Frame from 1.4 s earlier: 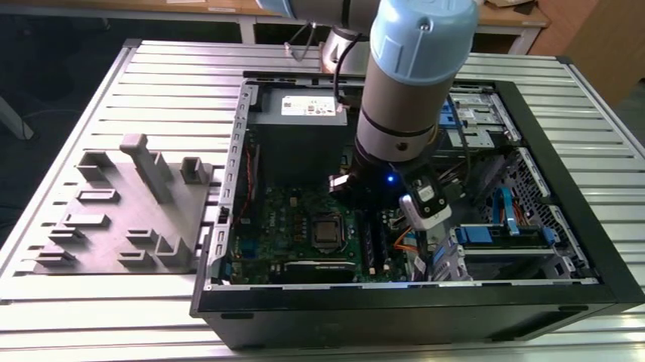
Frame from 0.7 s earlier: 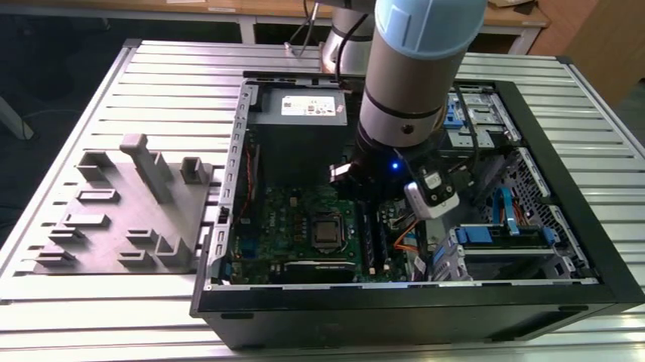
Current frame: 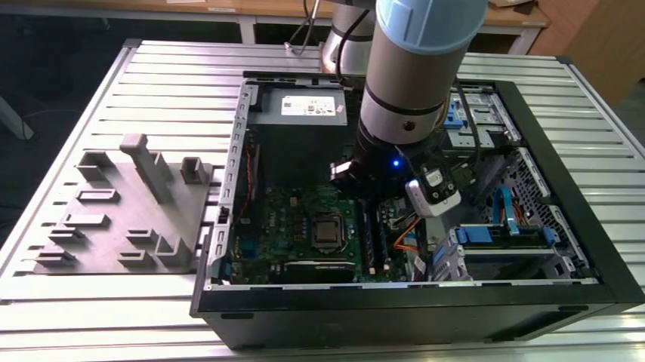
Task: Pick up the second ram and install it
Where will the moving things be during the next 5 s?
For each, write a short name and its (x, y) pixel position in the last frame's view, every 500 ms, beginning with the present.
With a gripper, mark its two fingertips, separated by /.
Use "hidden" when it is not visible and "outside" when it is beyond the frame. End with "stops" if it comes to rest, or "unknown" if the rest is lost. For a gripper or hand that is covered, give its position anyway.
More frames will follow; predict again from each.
gripper: (374, 208)/(370, 208) (372, 208)/(372, 208) (372, 207)/(372, 207) (372, 207)/(372, 207) (372, 206)/(372, 206) (371, 202)/(371, 202) (370, 198)/(370, 198) (370, 194)/(370, 194) (369, 191)/(369, 191) stops

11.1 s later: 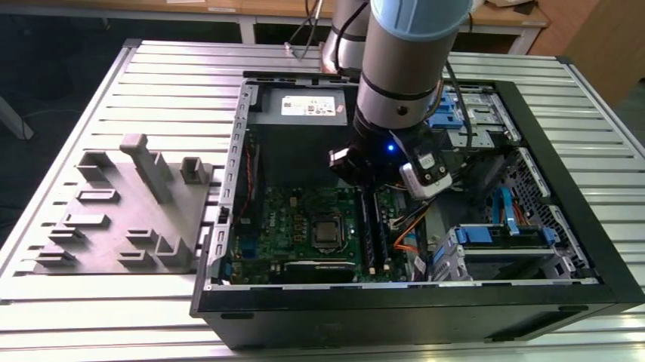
gripper: (369, 195)/(369, 195) (370, 202)/(370, 202) (371, 209)/(371, 209) (373, 217)/(373, 217) (373, 223)/(373, 223) (374, 227)/(374, 227) (374, 231)/(374, 231) (375, 233)/(375, 233) stops

